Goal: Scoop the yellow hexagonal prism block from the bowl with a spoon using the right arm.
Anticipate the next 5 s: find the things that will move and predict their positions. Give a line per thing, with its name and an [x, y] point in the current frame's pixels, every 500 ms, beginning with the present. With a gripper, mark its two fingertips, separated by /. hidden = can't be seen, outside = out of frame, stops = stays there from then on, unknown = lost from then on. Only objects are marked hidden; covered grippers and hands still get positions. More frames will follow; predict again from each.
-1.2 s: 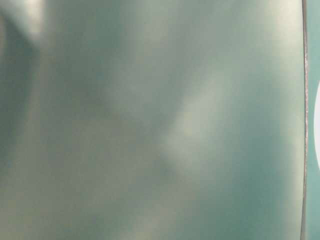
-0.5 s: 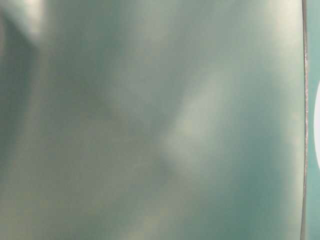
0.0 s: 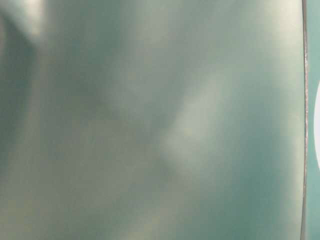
red plastic spoon: hidden hidden hidden hidden hidden hidden hidden [309, 33] [298, 37] [286, 42] [290, 46]
black robot gripper: outside outside outside outside outside outside outside outside [270, 28]/[274, 21] [286, 44]/[290, 37] [311, 62]/[312, 55]

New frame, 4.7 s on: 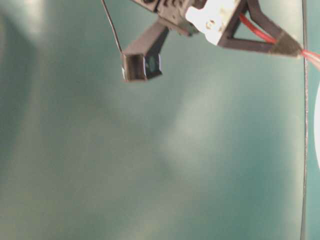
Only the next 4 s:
red plastic spoon: [283, 43] [294, 49] [302, 61] [297, 97] [292, 114] [286, 132] [248, 123] [202, 107] [157, 92]
yellow hexagonal prism block: hidden hidden hidden hidden hidden [316, 190] [271, 171] [215, 148] [159, 124]
black robot gripper: [298, 56]/[302, 49] [319, 67]/[319, 60] [319, 87]/[319, 80] [319, 122]/[319, 115] [301, 129]/[304, 121] [283, 137]/[287, 127] [241, 121]/[248, 113] [194, 99]/[203, 94] [148, 77]/[159, 74]

